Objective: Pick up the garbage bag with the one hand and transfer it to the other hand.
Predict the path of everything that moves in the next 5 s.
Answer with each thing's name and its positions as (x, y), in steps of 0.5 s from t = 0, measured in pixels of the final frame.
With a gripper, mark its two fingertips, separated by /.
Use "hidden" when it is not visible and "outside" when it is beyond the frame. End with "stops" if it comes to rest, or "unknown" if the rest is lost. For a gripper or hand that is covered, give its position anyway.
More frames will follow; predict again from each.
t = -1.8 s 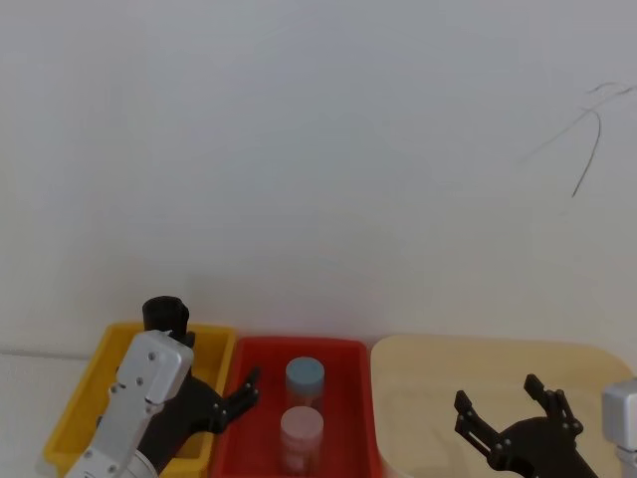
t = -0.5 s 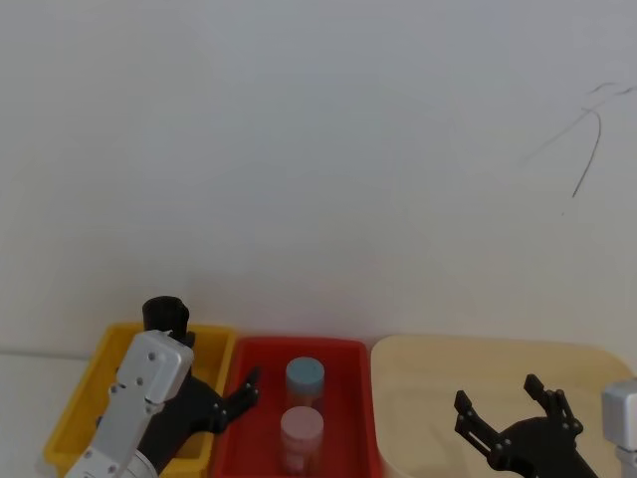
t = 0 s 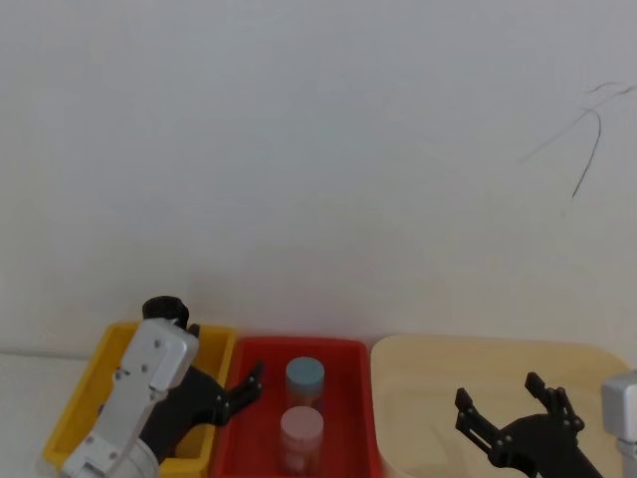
left gripper: (195, 328)/(260, 365) (166, 284)/(232, 322) (93, 290)/(159, 328) (42, 323)/(110, 355) (43, 339)/(112, 369) (77, 334)/(143, 365) (102, 335)/(163, 365) (121, 344)/(175, 372) (136, 351)/(186, 379) (138, 356)/(190, 379) (139, 357)/(192, 380)
right gripper: (462, 392)/(532, 376) (453, 362)/(523, 353) (409, 354)/(479, 348) (362, 367)/(429, 357) (332, 383)/(399, 367) (318, 393)/(385, 372) (309, 400)/(375, 378) (300, 406)/(365, 383) (291, 413)/(354, 389) (280, 421)/(343, 397) (276, 427)/(338, 403)

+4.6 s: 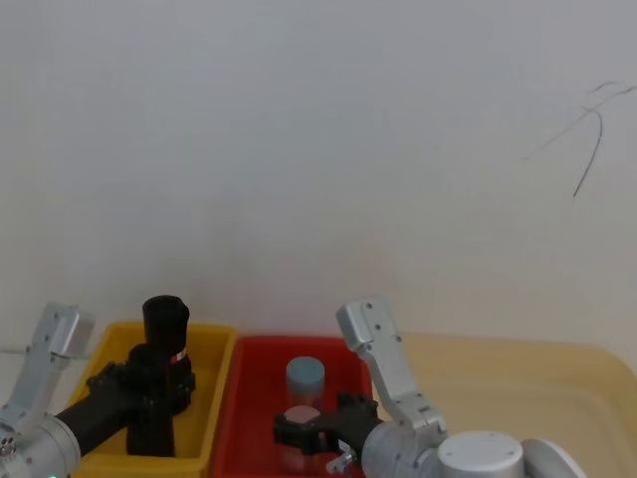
black garbage bag roll: (149, 404) (149, 404) (149, 404) (150, 404) (151, 404) (151, 404) (151, 404) (151, 398) (163, 332) (249, 275) (302, 260)
jar with pink lid: (302, 440) (302, 440) (302, 440) (302, 440) (305, 438) (305, 438) (305, 438) (306, 430) (320, 363) (397, 314) (450, 322)
left gripper: (138, 356)/(191, 379) (139, 357)/(192, 380) (140, 358)/(193, 380) (142, 360)/(191, 381) (148, 365)/(181, 381) (148, 365)/(180, 381) (148, 365)/(180, 381) (148, 356)/(180, 372) (157, 284)/(192, 297) (240, 228)/(276, 242) (295, 213)/(330, 228)
right gripper: (278, 422)/(340, 398) (276, 428)/(337, 404) (273, 434)/(334, 410) (274, 438)/(329, 416) (283, 436)/(320, 418) (283, 436)/(320, 418) (283, 436)/(320, 418) (284, 427)/(321, 410) (298, 358)/(337, 343) (374, 308)/(416, 295) (422, 304)/(470, 293)

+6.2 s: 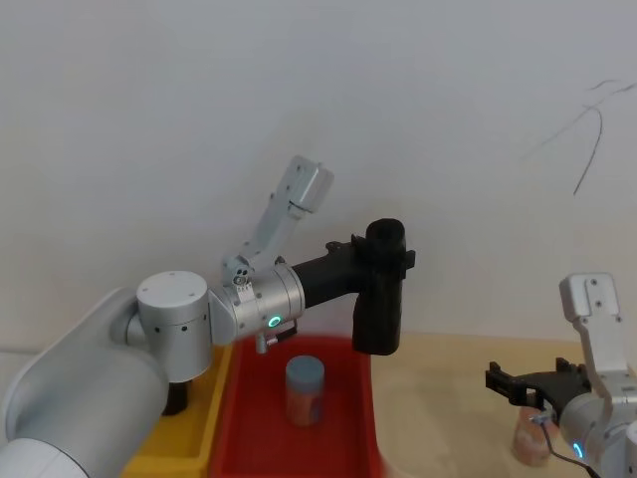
right gripper: (492, 370)/(560, 363) (462, 363)/(526, 354) (432, 356)/(492, 344) (388, 350)/(441, 328) (362, 334)/(413, 309) (353, 324)/(407, 299) (351, 318)/(406, 295) (347, 317)/(399, 293) (342, 315)/(393, 292) (344, 313)/(382, 297) (347, 312)/(380, 299)

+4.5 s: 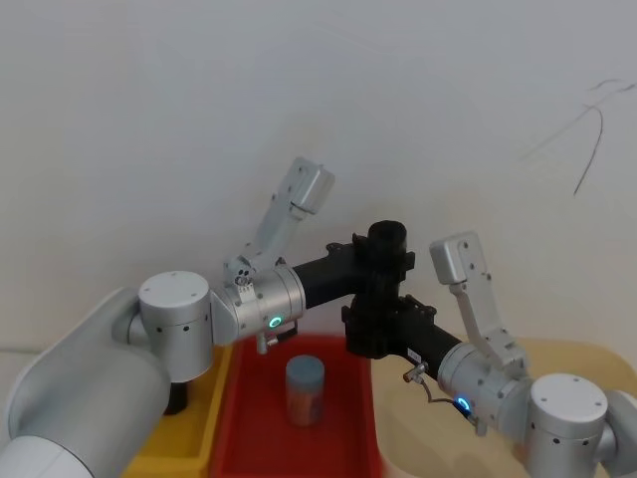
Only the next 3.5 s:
black garbage bag roll: (377, 290) (378, 291) (378, 292) (394, 291) (442, 295) (486, 331) (489, 380) (489, 383)
left gripper: (379, 242)/(411, 259) (379, 242)/(411, 259) (380, 243)/(418, 262) (377, 240)/(424, 267) stops
right gripper: (344, 313)/(382, 297) (347, 312)/(380, 299) (346, 313)/(380, 300) (364, 311)/(399, 299) (414, 314)/(451, 303) (460, 337)/(503, 329) (469, 351)/(526, 343) (470, 356)/(533, 347)

